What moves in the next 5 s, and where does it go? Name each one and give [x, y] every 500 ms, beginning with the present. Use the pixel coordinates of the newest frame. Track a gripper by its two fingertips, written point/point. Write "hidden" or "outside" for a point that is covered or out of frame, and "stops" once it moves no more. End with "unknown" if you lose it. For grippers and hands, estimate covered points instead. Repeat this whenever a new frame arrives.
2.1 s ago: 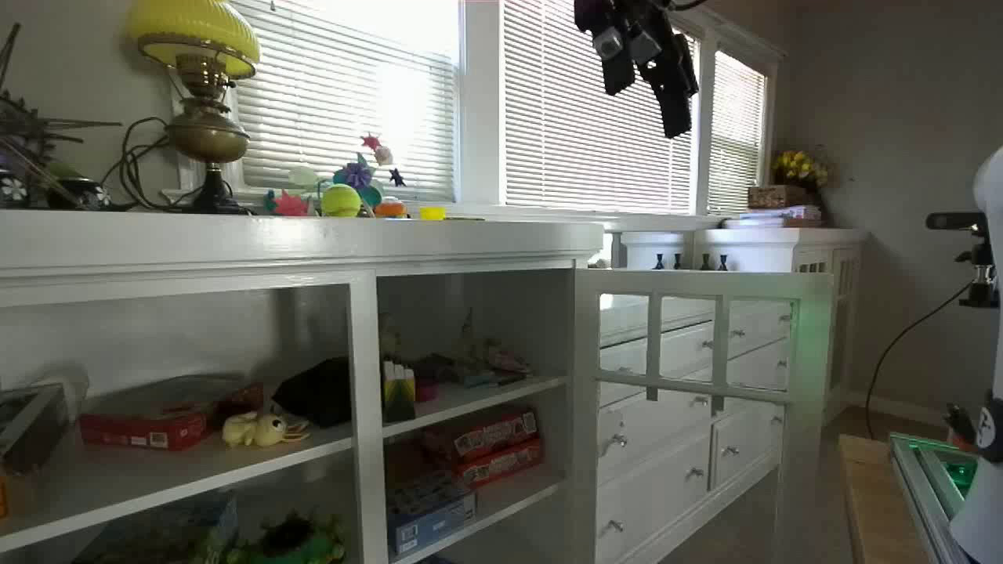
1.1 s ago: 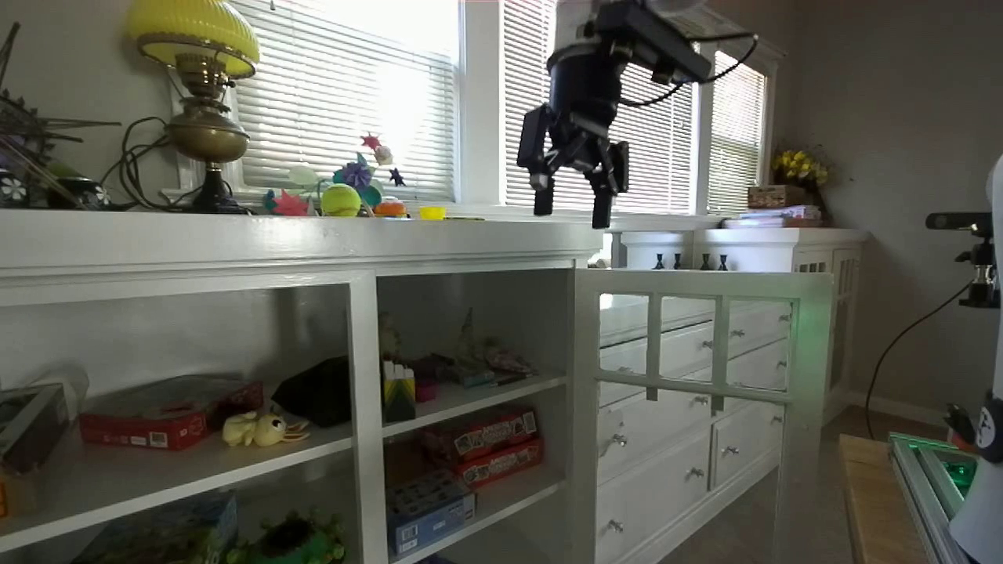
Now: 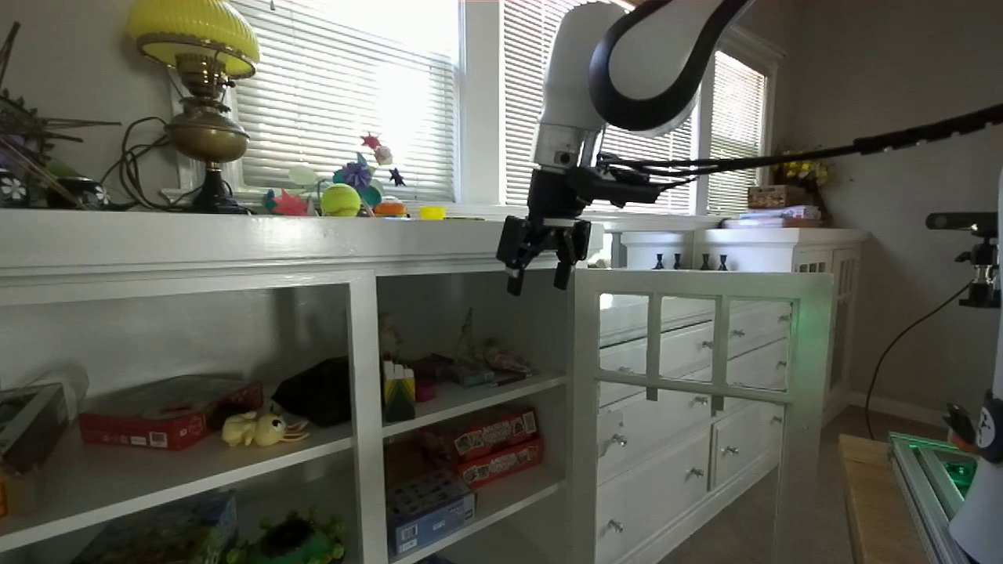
gripper: [557, 287]/[514, 293] [534, 308]/[493, 310] [522, 304]/[488, 309] [509, 286]/[478, 295] [509, 286]/[479, 295] [509, 300]/[479, 310] [485, 323]/[457, 333] [463, 341]/[434, 352] [456, 341]/[428, 353] [453, 342]/[425, 353] [444, 346]/[416, 357]

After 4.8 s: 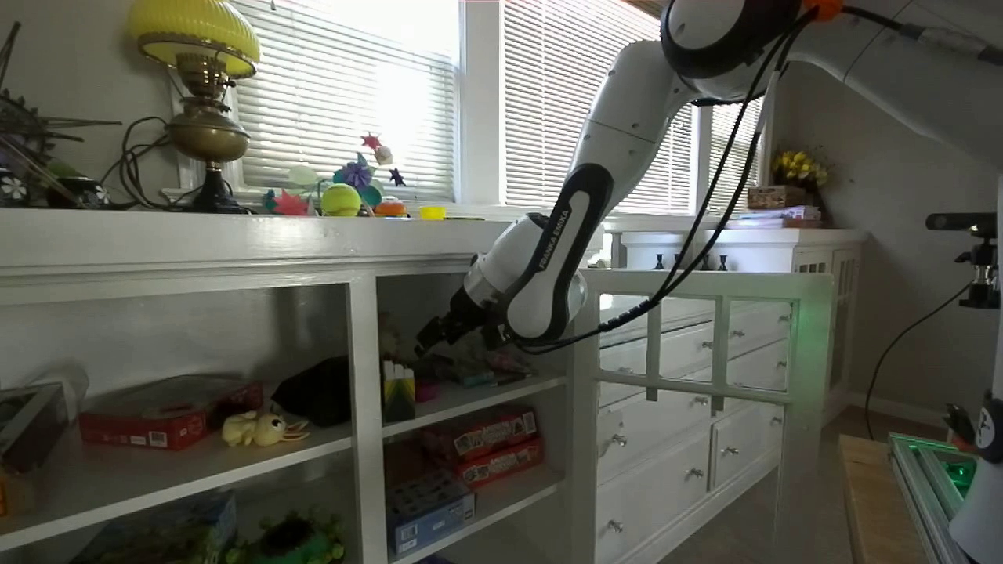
gripper: [447, 342]/[419, 353] [444, 353]/[416, 364] [438, 356]/[422, 362] [433, 354]/[421, 358] [423, 358]/[412, 362] [419, 362]/[407, 367] [414, 367]/[404, 371] [409, 366]/[401, 370] [405, 368]/[403, 369] [406, 364]/[404, 365] [406, 351]/[404, 352]

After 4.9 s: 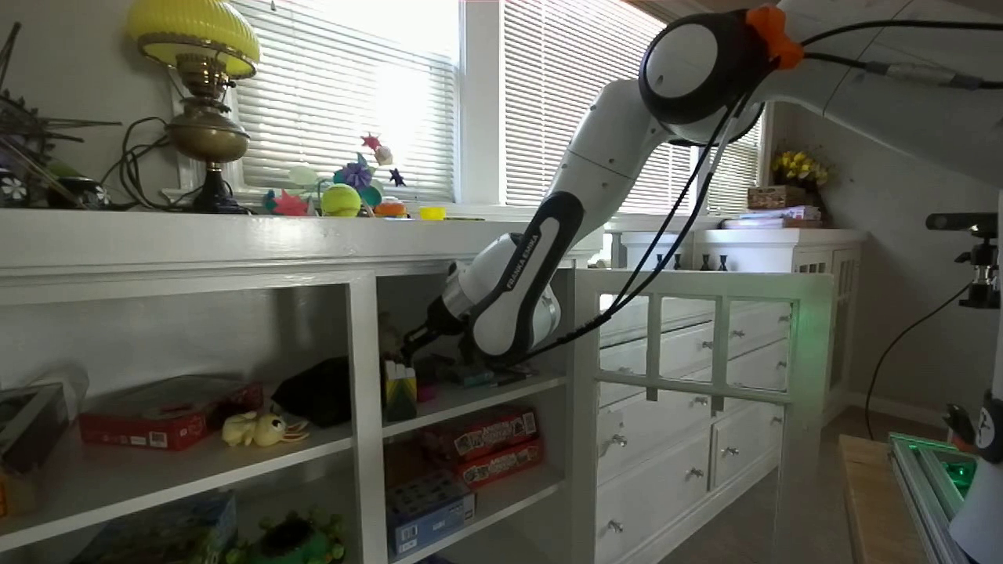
dark marker: [409, 371] [409, 361] [409, 354] [416, 350] [422, 346] [430, 341] [440, 333] [440, 305] [436, 267] [432, 230] [427, 198]
gripper: [406, 352]/[404, 353] [405, 341]/[403, 342] [404, 332]/[402, 333] [404, 324]/[402, 325] [410, 316]/[408, 318] [423, 318]/[421, 319] [434, 313]/[432, 315] [431, 283]/[429, 285] [428, 239]/[426, 241] [422, 202]/[420, 203] [420, 171]/[418, 172]

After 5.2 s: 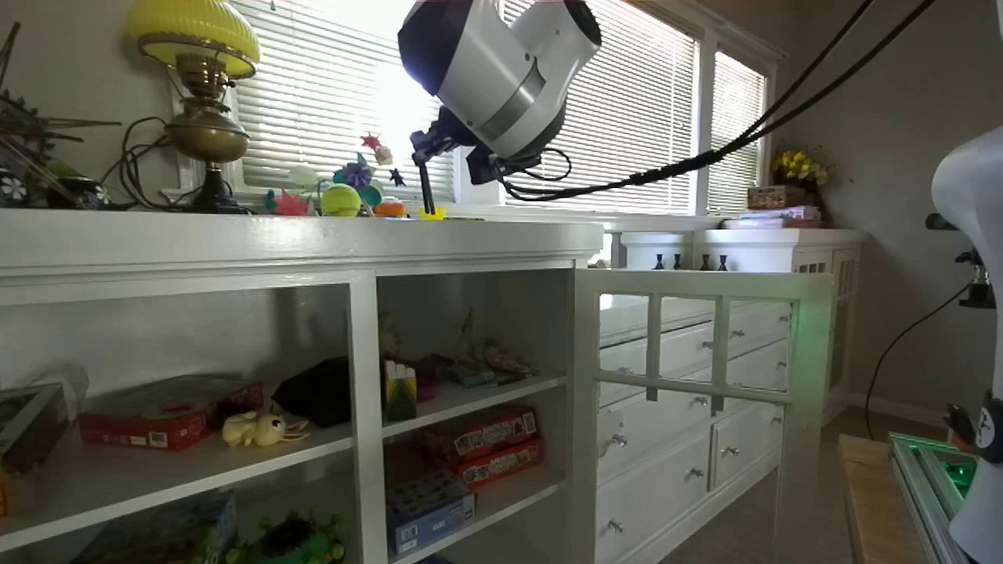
dark marker: [426, 186] [427, 166] [431, 196] [421, 203] [404, 216] stops
gripper: [418, 158]/[415, 159] [418, 137]/[415, 138] [421, 171]/[418, 172] [410, 180]/[404, 184] [411, 171]/[387, 185] [418, 168]/[382, 186] [446, 180]/[408, 200] [447, 200]/[410, 224] [433, 234]/[397, 251] [447, 277]/[413, 294] [452, 304]/[421, 322]

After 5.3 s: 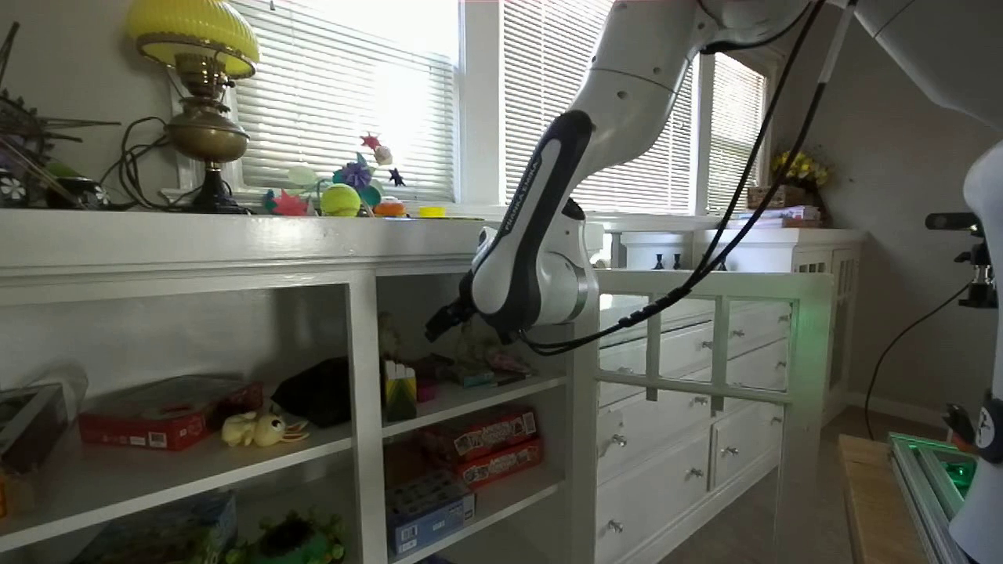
gripper: [459, 318]/[429, 336] [460, 323]/[430, 340] [458, 326]/[428, 343] [444, 334]/[413, 349] [440, 338]/[409, 351] [429, 350]/[407, 359] [423, 356]/[408, 362] [420, 357]/[404, 364] [411, 362]/[408, 364] [410, 363]/[408, 364] [403, 352]/[401, 353]

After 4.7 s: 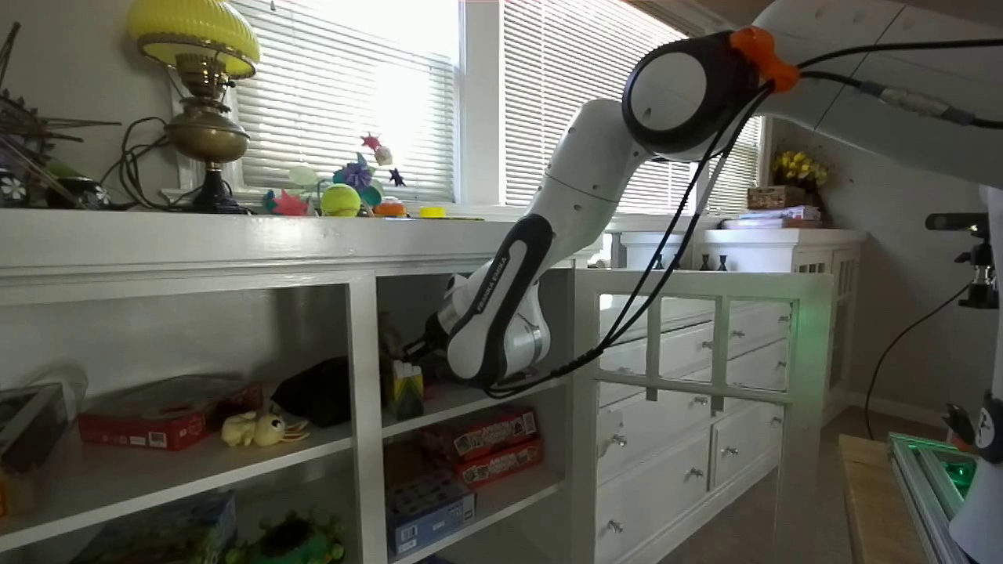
dark marker: [406, 378] [406, 367] [406, 356] [407, 347] [414, 347] [414, 341] [393, 313] hidden [377, 208] [393, 186] [406, 199]
gripper: [409, 359]/[407, 360] [399, 347]/[397, 348] [399, 334]/[397, 335] [401, 319]/[399, 321] [409, 311]/[407, 313] [406, 304]/[404, 306] [384, 260]/[382, 263] [369, 208]/[367, 210] [364, 157]/[361, 159] [391, 145]/[388, 147] [425, 161]/[422, 163]

